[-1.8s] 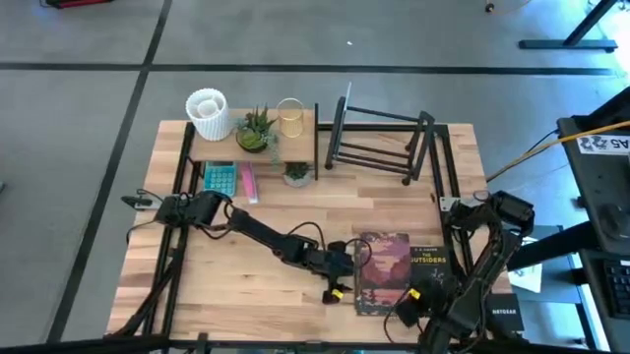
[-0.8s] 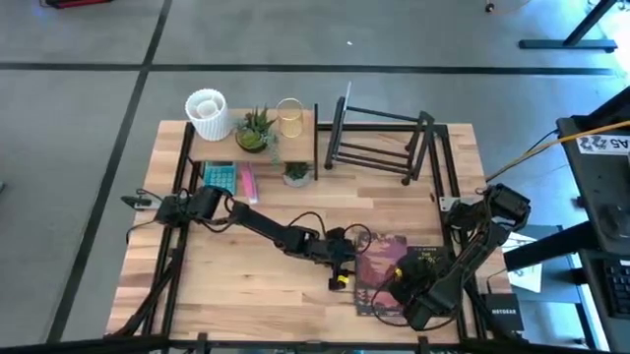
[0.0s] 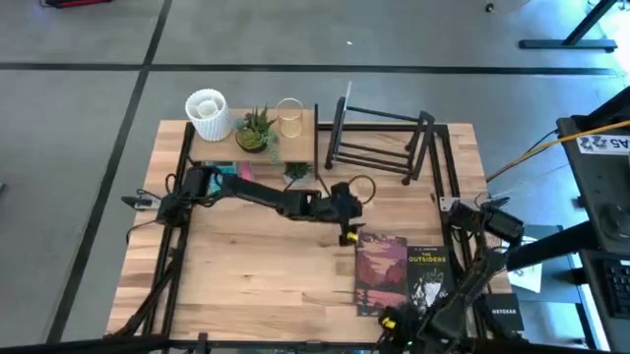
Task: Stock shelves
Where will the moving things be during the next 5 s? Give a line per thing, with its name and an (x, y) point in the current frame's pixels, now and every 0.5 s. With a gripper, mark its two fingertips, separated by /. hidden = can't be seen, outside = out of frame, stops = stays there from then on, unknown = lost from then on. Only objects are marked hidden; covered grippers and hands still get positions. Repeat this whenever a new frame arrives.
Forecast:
Yellowstone book: (344, 118) (344, 118) (344, 118) (344, 118) (344, 118) (344, 118) (344, 119) (344, 119) (358, 132) (387, 193) (400, 261)
left gripper: (364, 224)/(361, 228) (360, 232)/(357, 235) (355, 239)/(352, 242) (339, 244)/(336, 247) (305, 243)/(304, 247) (271, 242)/(271, 247) (264, 241)/(265, 246) (265, 240)/(266, 245) (268, 239)/(270, 243) (274, 235)/(277, 239) (284, 233)/(286, 237)
right gripper: (385, 313)/(389, 310) (382, 313)/(387, 311) (380, 313)/(384, 311) (371, 286)/(378, 284) (353, 217)/(366, 214) (335, 148)/(354, 145) (335, 129)/(349, 127) (338, 123)/(347, 122) (350, 129)/(355, 128) (372, 185)/(376, 182) (384, 249)/(387, 245)

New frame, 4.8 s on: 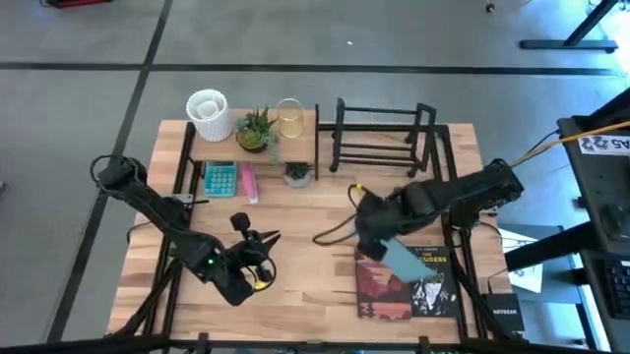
Yellowstone book: (400, 258) (402, 265) (404, 273) (406, 280) (395, 280) (389, 277) (386, 274) (383, 276) stops
left gripper: (279, 231)/(282, 235) (291, 235)/(293, 239) (304, 240)/(305, 244) (316, 244)/(317, 248) (326, 250)/(326, 254) (335, 262)/(334, 265) (344, 278)/(341, 282) (353, 289)/(350, 293) (357, 288)/(355, 291) (356, 274)/(354, 278) (354, 253)/(352, 257)
right gripper: (383, 247)/(387, 243) (385, 253)/(388, 249) (386, 259)/(389, 255) (388, 265)/(391, 261) (375, 270)/(377, 266) (377, 268)/(381, 265) (386, 267)/(392, 264) (387, 276)/(391, 273) (389, 288)/(393, 284) (396, 299)/(400, 296) (395, 313)/(399, 310)

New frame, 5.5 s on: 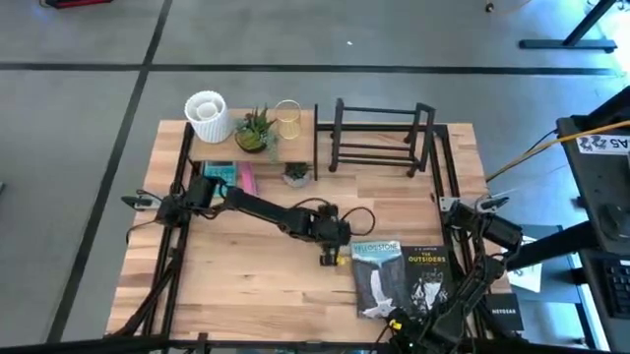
left gripper: (349, 244)/(348, 248) (354, 250)/(352, 254) (356, 248)/(354, 252) (355, 247)/(353, 251) (352, 266)/(350, 270) (353, 285)/(351, 289) (355, 298)/(353, 302) (338, 283)/(336, 287) (313, 175)/(309, 200) (303, 111)/(300, 143) (301, 110)/(302, 134)
right gripper: (392, 315)/(396, 312) (392, 315)/(396, 312) (388, 313)/(392, 310) (386, 315)/(390, 312) (395, 320)/(399, 317) (395, 319)/(399, 316) (394, 318)/(398, 315) (380, 323)/(384, 320) (357, 306)/(361, 305) (346, 292)/(350, 291) (343, 290)/(347, 289)

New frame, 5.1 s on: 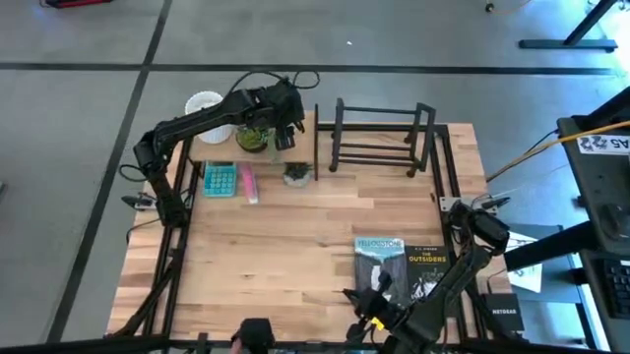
gold wire cup: (289, 118) (290, 150) (290, 189) hidden (191, 305) stops
left gripper: (300, 110)/(302, 132) (302, 139)/(301, 162) (285, 194)/(275, 219) (218, 278)/(200, 298) (205, 296)/(184, 314) (202, 286)/(178, 315) (229, 190)/(219, 224) (232, 150)/(225, 177) (227, 128)/(221, 145) (222, 106)/(216, 114) (221, 104)/(215, 112)
right gripper: (343, 290)/(346, 289) (342, 290)/(346, 288) (341, 287)/(344, 284) (341, 284)/(344, 281) (341, 282)/(344, 279) (340, 282)/(343, 279) (340, 283)/(343, 280) (337, 282)/(340, 279) (334, 280)/(337, 277) stops

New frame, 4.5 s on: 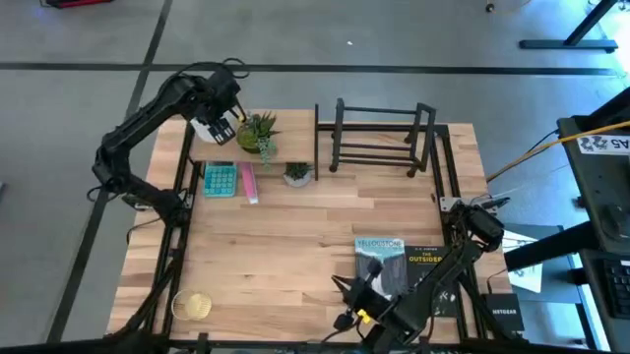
white ribbed pot: (210, 117) hidden (264, 136) (296, 158) (324, 178) (345, 193) (365, 208) (374, 215) (375, 217) (379, 217) (386, 217)
left gripper: (222, 106)/(216, 114) (221, 104)/(215, 112) (250, 125)/(247, 133) (293, 153)/(290, 162) (322, 175)/(320, 183) (343, 192)/(340, 200) (364, 209)/(361, 217) (374, 217)/(371, 224) (362, 213)/(355, 230) (347, 202)/(339, 226) (338, 189)/(332, 212)
right gripper: (331, 278)/(334, 275) (331, 278)/(334, 275) (344, 289)/(348, 285) (355, 296)/(360, 292) (361, 302)/(366, 298) (364, 306)/(368, 303) (367, 311)/(371, 308) (368, 313)/(372, 310) (368, 314)/(372, 311) (364, 313)/(369, 310) (357, 310)/(363, 307)

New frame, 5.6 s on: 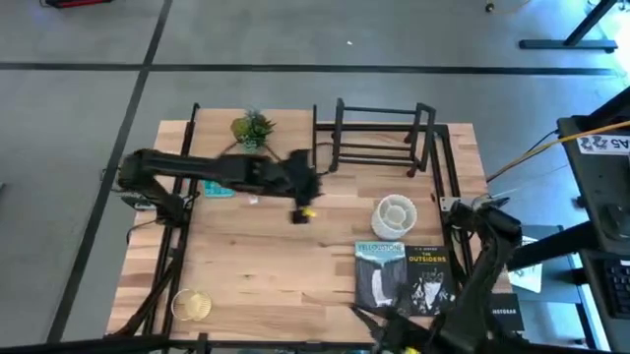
slim pink package: (249, 182) hidden (249, 182) (249, 182) (248, 180) (247, 183) (241, 211) (219, 263) (210, 265) (208, 269) (214, 272)
left gripper: (326, 172)/(323, 195) (254, 206)/(253, 225) (230, 239)/(233, 250) (228, 245)/(231, 255) (228, 244)/(231, 254) (228, 244)/(231, 254) (230, 244)/(232, 254) (233, 243)/(235, 254) (234, 239)/(235, 251) stops
right gripper: (349, 307)/(356, 303) (300, 253)/(308, 245) (255, 233)/(263, 216) (230, 218)/(242, 202) (223, 194)/(244, 186) (235, 193)/(252, 187) (242, 219)/(247, 214) (222, 266)/(222, 259) (213, 268)/(213, 261) (213, 273)/(212, 265) (221, 276)/(220, 266)

